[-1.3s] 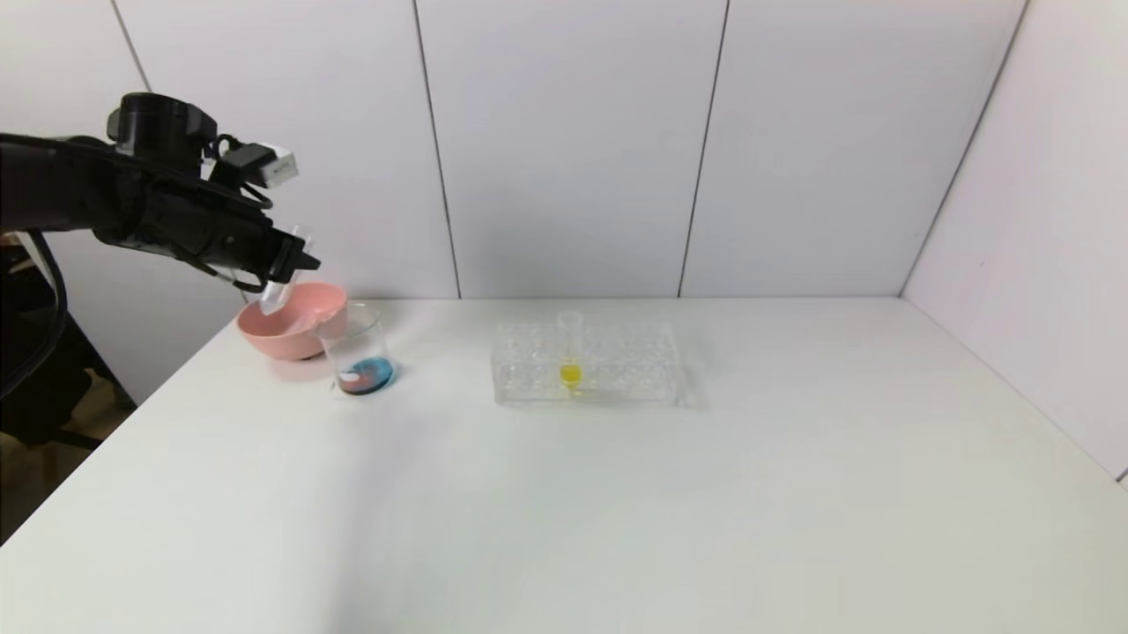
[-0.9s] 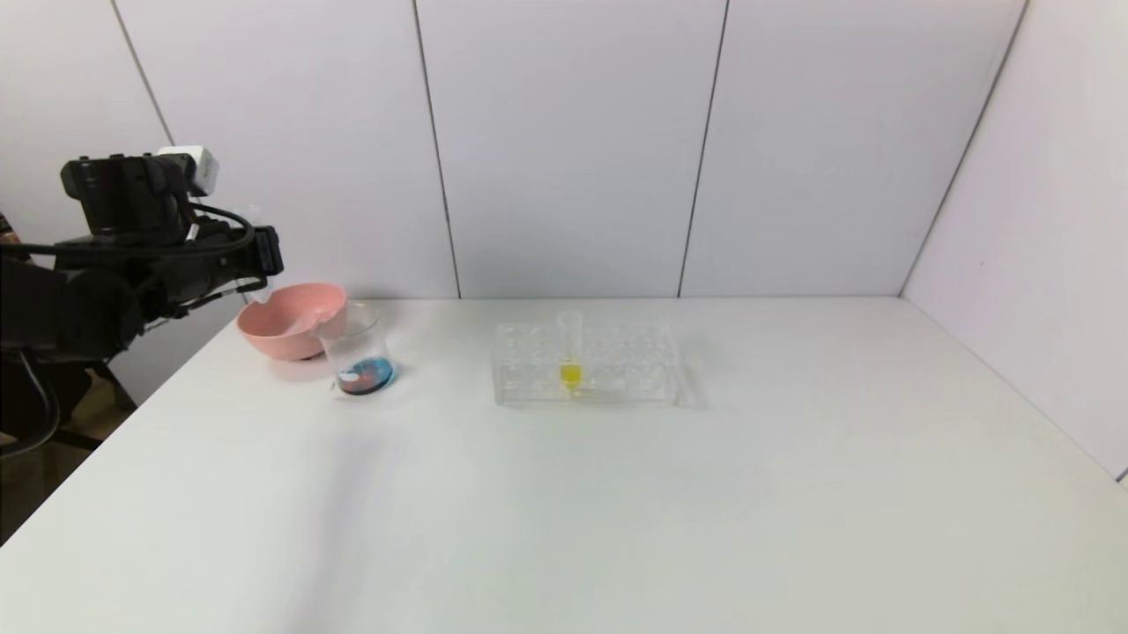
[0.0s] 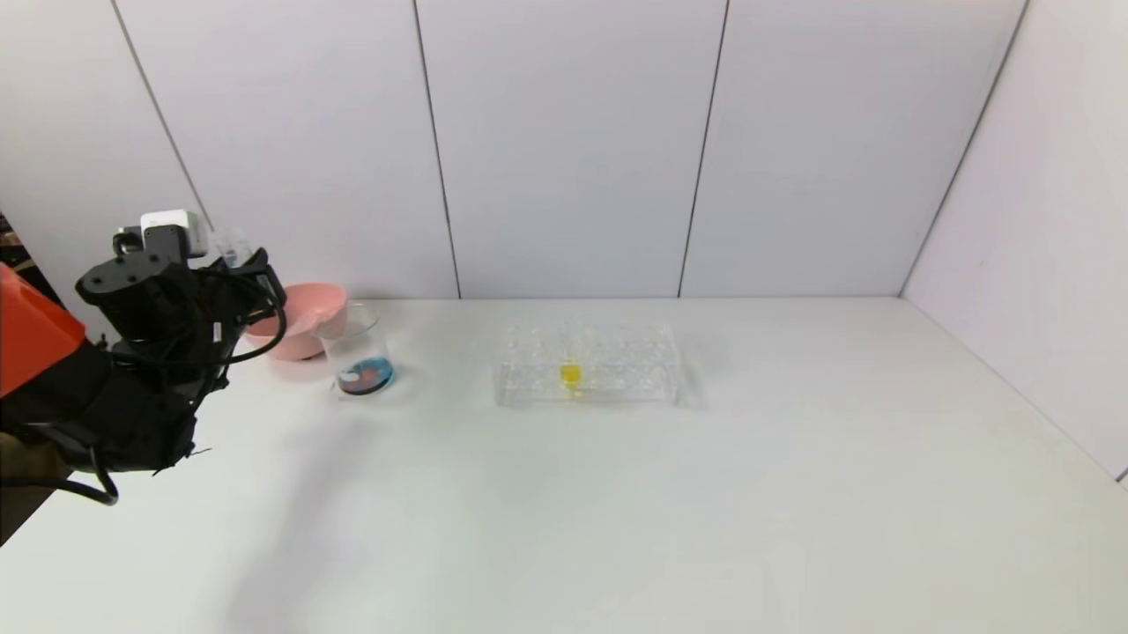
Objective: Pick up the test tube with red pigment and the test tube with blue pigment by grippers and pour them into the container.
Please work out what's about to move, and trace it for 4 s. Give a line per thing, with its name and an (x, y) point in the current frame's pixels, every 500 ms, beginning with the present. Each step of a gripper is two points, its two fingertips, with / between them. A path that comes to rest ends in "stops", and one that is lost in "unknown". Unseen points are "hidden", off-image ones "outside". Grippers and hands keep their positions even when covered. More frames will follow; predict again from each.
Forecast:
clear empty test tube: (238, 275) (261, 285) (287, 305) (304, 311) stops
robot's left gripper: (236, 258)/(256, 256) (256, 261)/(274, 258) (244, 265)/(295, 257) (239, 236)/(317, 227) (246, 249)/(334, 244) (77, 286)/(199, 292) outside outside outside

